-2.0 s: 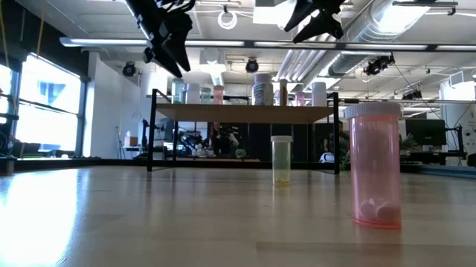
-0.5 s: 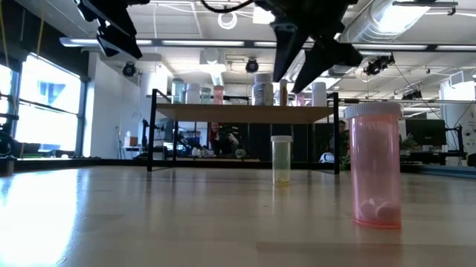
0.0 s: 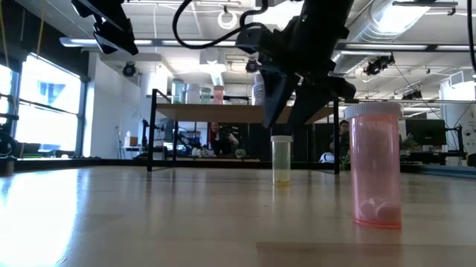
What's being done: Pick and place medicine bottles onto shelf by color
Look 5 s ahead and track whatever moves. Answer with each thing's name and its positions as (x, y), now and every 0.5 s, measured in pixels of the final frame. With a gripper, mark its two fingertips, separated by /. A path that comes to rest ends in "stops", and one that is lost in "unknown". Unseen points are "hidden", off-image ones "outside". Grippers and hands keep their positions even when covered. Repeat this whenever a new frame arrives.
yellow pill bottle: (281, 161) (276, 148) (270, 133) (260, 98) (249, 62) hidden (279, 96) stops
robot's left gripper: (137, 53)/(129, 31) (137, 53)/(129, 31) (138, 54)/(130, 34) (152, 69)/(153, 57) (154, 76)/(157, 66) (153, 80)/(158, 71) (152, 80)/(158, 72) (152, 81)/(158, 72) (152, 81)/(158, 72) (152, 81)/(158, 72) (152, 79)/(155, 69)
robot's right gripper: (268, 128)/(287, 134) (275, 143)/(289, 146) (262, 113)/(271, 117) (230, 46)/(235, 51) (241, 44)/(245, 46) (257, 76)/(260, 78) (262, 91)/(265, 93) (264, 93)/(268, 95) (263, 92)/(268, 95) (260, 76)/(266, 80) (266, 57)/(274, 63)

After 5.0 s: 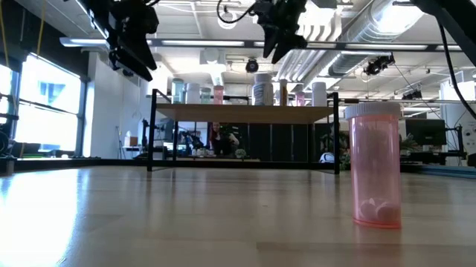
robot's left gripper: (152, 80)/(156, 70) (149, 72)/(146, 59) (144, 68)/(137, 54) (143, 66)/(134, 51) (142, 66)/(136, 51) (152, 59)/(150, 41) (161, 56)/(163, 35) (159, 61)/(159, 38) (157, 60)/(157, 38) (158, 61)/(158, 38) (159, 63)/(160, 42)
robot's right gripper: (265, 58)/(273, 63) (266, 36)/(275, 41) (295, 47)/(306, 52) (362, 65)/(370, 66) (446, 52)/(454, 54) (473, 52)/outside outside (467, 48)/(475, 59) outside outside outside

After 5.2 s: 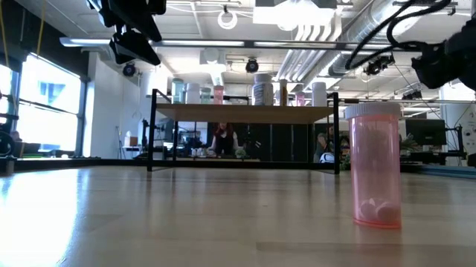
small teal pill bottle: hidden (407, 89) (346, 58) (311, 44) (306, 39) (308, 62) (309, 85) (310, 95) stops
robot's left gripper: (159, 63)/(160, 42) (160, 63)/(161, 43) (165, 66)/(165, 51) (176, 66)/(179, 54) (184, 63)/(191, 53) (184, 64)/(191, 54) (184, 64)/(191, 54) (184, 64)/(191, 54) (184, 64)/(191, 53) (185, 63)/(191, 51) (193, 50)/(196, 33)
robot's right gripper: outside (429, 87)/(434, 95) (342, 46)/(348, 54) (309, 35)/(314, 41) (306, 28)/(310, 32) (311, 58)/(315, 61) (310, 81)/(314, 83) (310, 93)/(314, 95) (309, 93)/(315, 95) (306, 88)/(312, 92) (294, 60)/(301, 65)

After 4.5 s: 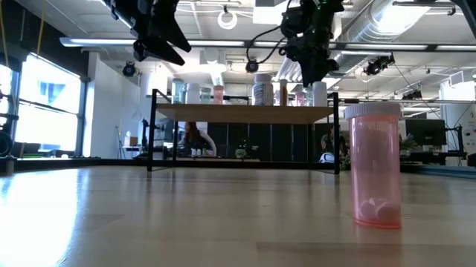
pink pill bottle: (375, 165) (375, 165) (375, 165) (375, 165) (375, 165) (375, 165) (375, 165) (375, 165) (376, 163) (354, 127) (314, 69)
robot's left gripper: (185, 63)/(191, 51) (193, 50)/(196, 33) (226, 23)/outside (257, 16)/outside (291, 43)/(288, 6) (341, 87)/(343, 56) (379, 114)/(396, 93) (378, 121)/(387, 110) (381, 117)/(385, 110) (377, 68)/(384, 53) (315, 51)/(319, 45)
robot's right gripper: (306, 88)/(312, 92) (294, 60)/(301, 65) (290, 39)/(297, 45) (285, 32)/(292, 37) (283, 31)/(290, 37) (284, 33)/(291, 38) (284, 33)/(291, 38) (285, 33)/(292, 38) (285, 33)/(292, 38) (284, 33)/(291, 38) (283, 22)/(291, 27)

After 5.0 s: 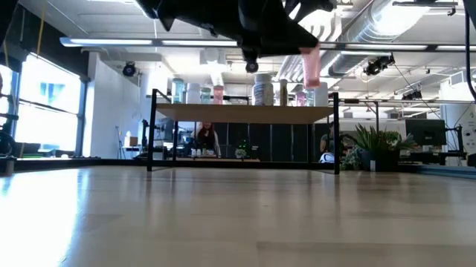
pink pill bottle: (311, 65) (271, 53) (245, 59) (231, 65) (237, 72) (236, 68) (233, 61) (233, 81) (230, 92) stops
robot's left gripper: (312, 50)/(316, 45) (271, 40)/(275, 37) (243, 45)/(248, 44) (231, 59)/(236, 57) (236, 69)/(242, 66) (235, 60)/(241, 58) (228, 52)/(234, 49) (233, 72)/(239, 70) (230, 82)/(235, 81) stops
robot's right gripper: (283, 21)/(291, 27) (289, 19)/(296, 24) (293, 25)/(300, 29) (295, 27)/(302, 31) (295, 27)/(302, 31) stops

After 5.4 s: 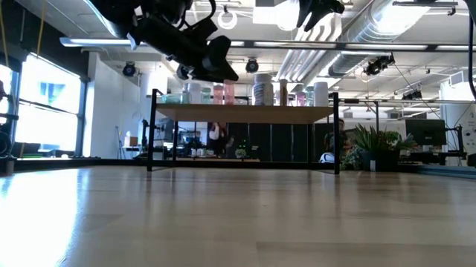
large teal pill bottle: (172, 99) (172, 99) (172, 99) (172, 99) (172, 99) (172, 99) (172, 99) (173, 94) (181, 63) (191, 33) (197, 4)
robot's left gripper: (227, 81)/(238, 78) (223, 72)/(233, 69) (202, 61)/(209, 56) (183, 69)/(184, 68) (181, 84)/(179, 85) (181, 98)/(179, 102) (180, 100)/(179, 102) (179, 97)/(179, 98) (184, 68)/(187, 66) (195, 38)/(198, 33) (203, 6)/outside
robot's right gripper: (298, 28)/(305, 32) (298, 28)/(305, 32) (298, 28)/(305, 32) (298, 28)/(305, 32) (298, 28)/(305, 32) (298, 28)/(305, 32) (298, 28)/(305, 32) (298, 28)/(305, 32) (298, 28)/(305, 32) (286, 17)/(292, 24) outside

